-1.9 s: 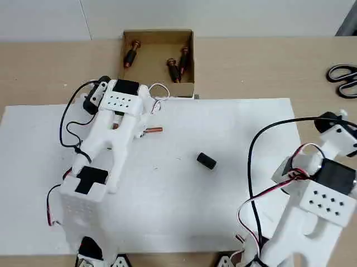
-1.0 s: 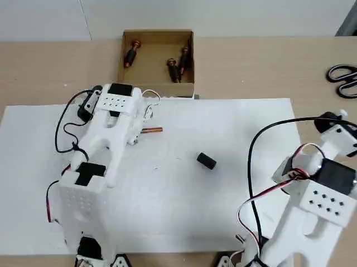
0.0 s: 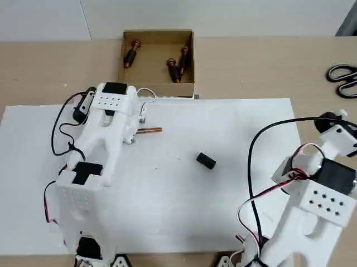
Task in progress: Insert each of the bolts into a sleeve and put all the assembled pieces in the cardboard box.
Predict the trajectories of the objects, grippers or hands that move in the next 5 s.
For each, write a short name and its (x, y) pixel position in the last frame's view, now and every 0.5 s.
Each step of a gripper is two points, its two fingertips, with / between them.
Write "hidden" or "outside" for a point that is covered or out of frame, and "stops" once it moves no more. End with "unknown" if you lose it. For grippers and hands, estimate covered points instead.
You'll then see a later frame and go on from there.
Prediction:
copper bolt: (145, 131) (140, 135) (136, 135) (132, 131) (124, 103) (117, 75) (109, 89) (102, 113) (98, 133) (111, 136) (124, 139)
black sleeve: hidden hidden hidden hidden hidden (273, 169) (249, 166) (220, 162) (193, 161) (177, 167) (162, 173)
left gripper: (129, 140)/(137, 125) (130, 138)/(134, 130) (128, 134)/(131, 129) (124, 129)/(128, 124) (116, 99)/(121, 96) (108, 70)/(115, 67) (99, 84)/(107, 80) (91, 109)/(100, 104) (87, 130)/(97, 123) (101, 132)/(111, 126) (115, 135)/(125, 129)
right gripper: (290, 175)/(301, 180) (290, 175)/(301, 180) (290, 175)/(301, 180) (290, 175)/(301, 180) (278, 171)/(292, 173) (267, 168)/(283, 166) (241, 166)/(257, 162) (211, 165)/(227, 159) (185, 166)/(200, 157) (170, 172)/(185, 162) (155, 178)/(170, 167)

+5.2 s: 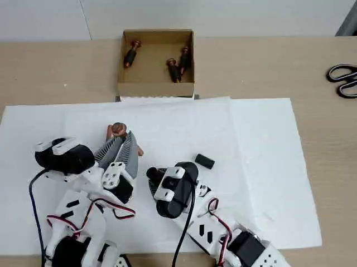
copper bolt: (129, 140) (133, 144) (144, 147) (146, 147) (142, 142) (145, 147) (147, 151) (149, 153) (153, 157) (152, 157) (153, 160)
black sleeve: (156, 175) (157, 175) (158, 172) (162, 166) (162, 166) (163, 165) (165, 164) (165, 163) (162, 165) stops
left gripper: (120, 136)/(131, 131) (125, 139)/(134, 135) (137, 142)/(147, 139) (138, 144)/(147, 139) (134, 140)/(144, 135) (137, 145)/(147, 140) (140, 149)/(150, 145) (142, 151)/(151, 147) (145, 154)/(154, 150) (144, 153)/(155, 150) (139, 150)/(156, 149)
right gripper: (150, 180)/(163, 169) (151, 179)/(165, 169) (152, 177)/(166, 166) (156, 171)/(170, 160) (156, 171)/(170, 160) (157, 169)/(169, 158) (157, 167)/(169, 156) (157, 166)/(168, 155) (155, 168)/(166, 157) stops

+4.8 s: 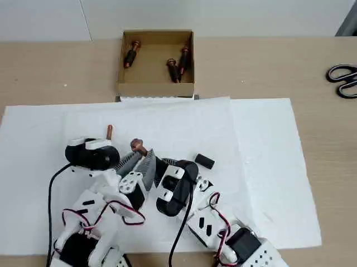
copper bolt: (150, 156) (158, 166) (166, 162) (181, 138) (201, 99) (192, 66) (168, 49) (147, 59) (132, 75) stops
black sleeve: (160, 166) (161, 169) (166, 162) (180, 137) (200, 99) (192, 67) (168, 50) (147, 60) (132, 75) stops
left gripper: (140, 151)/(152, 149) (138, 147)/(162, 149) (123, 142)/(134, 143) (113, 143)/(119, 143) (107, 148)/(112, 148) (105, 150)/(110, 150) stops
right gripper: (155, 170)/(164, 159) (155, 172)/(165, 158) (158, 165)/(170, 152) (172, 139)/(184, 128) (193, 102)/(206, 93) (185, 70)/(198, 62) (162, 53)/(174, 45) (150, 52)/(171, 40) (152, 51)/(185, 34) (170, 78)/(195, 67) (189, 106)/(205, 100)

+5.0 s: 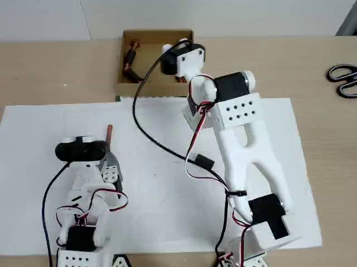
black sleeve: (205, 161) (205, 161) (205, 161) (205, 161) hidden hidden hidden (245, 167) (248, 170) (249, 172) (249, 173)
left gripper: (105, 150)/(110, 150) (105, 150)/(110, 150) (105, 150)/(110, 150) (105, 150)/(110, 150) (105, 150)/(110, 150) (105, 150)/(110, 150) (102, 144)/(108, 144) (90, 130)/(96, 130) (89, 122)/(104, 122) (90, 130)/(107, 130) (92, 139)/(109, 139)
right gripper: (189, 106)/(205, 100) (190, 130)/(207, 123) (192, 152)/(210, 144) (195, 162)/(212, 154) (202, 162)/(214, 156) (211, 161)/(223, 156) (227, 164)/(241, 161) (236, 166)/(251, 164) (238, 165)/(256, 164) (238, 167)/(257, 166) (238, 170)/(257, 167)

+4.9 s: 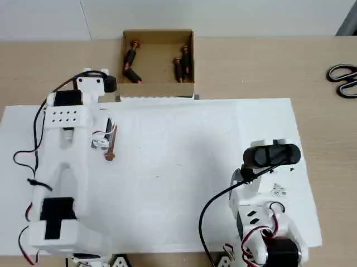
copper bolt: (112, 143) (112, 143) (112, 143) (109, 137) (105, 129) (100, 127) (101, 137) (103, 141) stops
left gripper: (91, 139)/(108, 139) (98, 138)/(116, 138) (102, 141)/(121, 142) (104, 137)/(115, 138) (103, 131)/(108, 129) (100, 130)/(102, 124) (99, 135)/(105, 116) (96, 136)/(120, 108) (91, 135)/(121, 119) (86, 134)/(119, 136) (89, 135)/(116, 144)

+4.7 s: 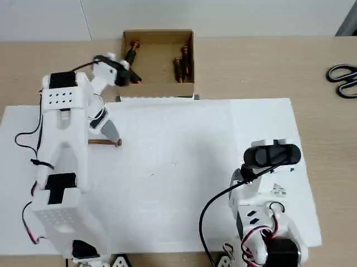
copper bolt: (104, 142) (103, 142) (103, 142) (103, 139) (103, 132) (103, 126) (114, 121) (125, 117) (136, 112) (145, 131) (158, 140)
black sleeve: (249, 173) (249, 173) (249, 173) (249, 173) (249, 173) (249, 173) (231, 166) (212, 159) (194, 151) (179, 159) (175, 164)
left gripper: (84, 133)/(118, 142) (93, 135)/(114, 145) (103, 137)/(111, 147) (109, 136)/(110, 145) (109, 130)/(110, 137) (110, 123)/(110, 130) (115, 116)/(118, 118) (120, 108)/(126, 107) (125, 100)/(134, 96) (134, 121)/(143, 116) (149, 130)/(158, 125)
right gripper: (238, 170)/(257, 167) (238, 170)/(257, 167) (238, 170)/(257, 167) (238, 170)/(257, 167) (238, 170)/(257, 167) (238, 170)/(257, 167) (220, 164)/(239, 160) (202, 157)/(220, 153) (184, 151)/(201, 146) (170, 160)/(186, 153) (165, 165)/(181, 156)

